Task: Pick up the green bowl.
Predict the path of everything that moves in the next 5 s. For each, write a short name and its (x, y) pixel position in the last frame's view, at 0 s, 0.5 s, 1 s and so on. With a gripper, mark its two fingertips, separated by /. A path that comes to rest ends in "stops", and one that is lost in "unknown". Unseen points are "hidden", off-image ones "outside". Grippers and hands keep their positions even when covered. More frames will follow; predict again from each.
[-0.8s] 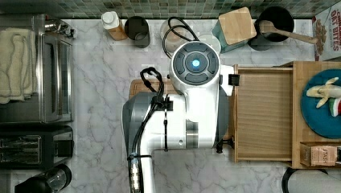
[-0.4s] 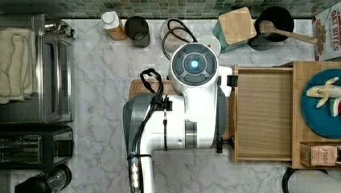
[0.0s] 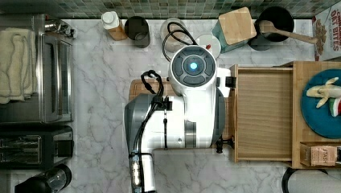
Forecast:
gripper: (196, 93)/(193, 88) (193, 102)/(190, 99) (193, 119)/(184, 108) (191, 136)/(176, 116) (186, 128)/(171, 109) (187, 134)/(173, 115) (187, 141)/(174, 123) (186, 145)/(174, 127) (186, 144)/(176, 128) (182, 138)/(179, 133) (181, 133)/(178, 130)

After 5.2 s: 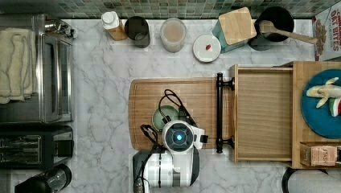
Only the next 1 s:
green bowl: (166, 119) (165, 112) (172, 87)
gripper: (180, 133)/(178, 129) (178, 131)/(175, 127) (188, 104)/(185, 99)

